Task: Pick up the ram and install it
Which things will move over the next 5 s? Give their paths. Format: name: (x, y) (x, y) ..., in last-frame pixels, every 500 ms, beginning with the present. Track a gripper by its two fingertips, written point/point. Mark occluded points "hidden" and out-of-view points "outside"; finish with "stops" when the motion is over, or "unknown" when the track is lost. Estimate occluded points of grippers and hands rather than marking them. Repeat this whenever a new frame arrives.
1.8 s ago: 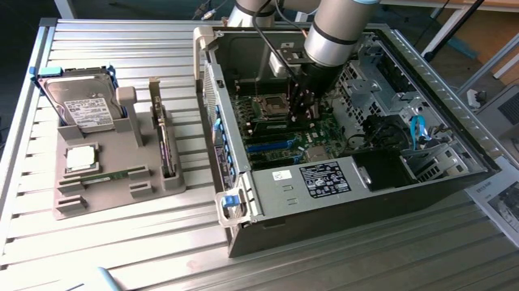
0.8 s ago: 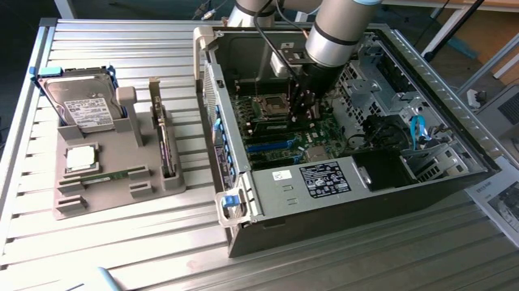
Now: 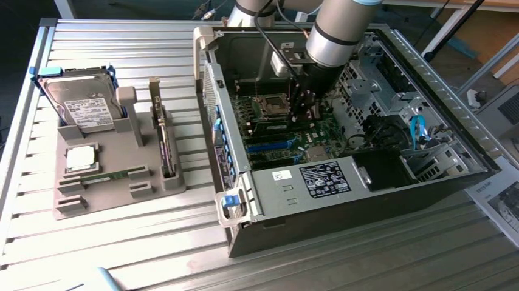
black robot gripper: (291, 120)/(294, 120) (291, 121)/(294, 121) (291, 121)/(294, 121) (292, 122)/(295, 122) (292, 124)/(295, 124) (293, 116)/(296, 116) (293, 111)/(297, 112) (294, 109)/(298, 110) (300, 109)/(304, 110) (307, 109)/(310, 109) (313, 108)/(316, 109)

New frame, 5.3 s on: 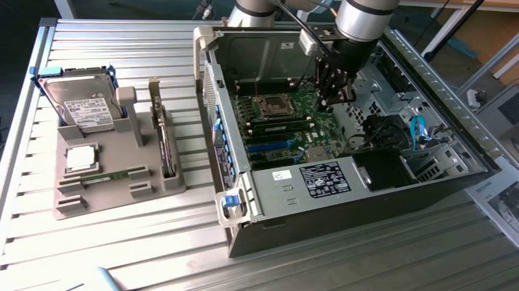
black robot gripper: (316, 108)/(319, 109) (315, 110)/(318, 111) (313, 112)/(317, 113) (312, 115)/(315, 116) (310, 118)/(313, 119) (308, 120)/(311, 121) (306, 118)/(309, 119) (304, 116)/(307, 117) (302, 115)/(305, 115) (296, 115)/(299, 115) (283, 116)/(286, 116)

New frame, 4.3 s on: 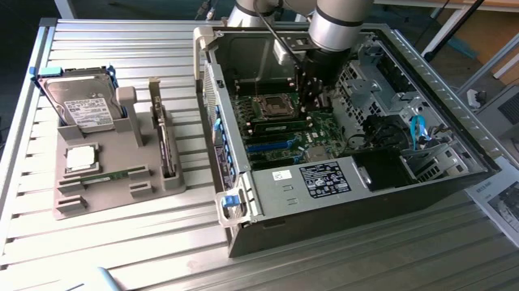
black robot gripper: (301, 114)/(304, 114) (288, 115)/(291, 115) (275, 117)/(279, 117) (265, 119)/(268, 119) (265, 120)/(268, 120) (264, 122)/(267, 122) (264, 123)/(267, 123) (264, 122)/(267, 122) (265, 119)/(268, 119) (266, 115)/(269, 115) (272, 113)/(276, 113)

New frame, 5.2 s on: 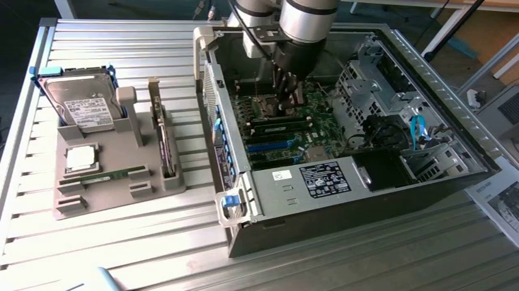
black robot gripper: (277, 112)/(280, 112) (293, 111)/(297, 111) (306, 110)/(309, 110) (315, 109)/(319, 110) stops

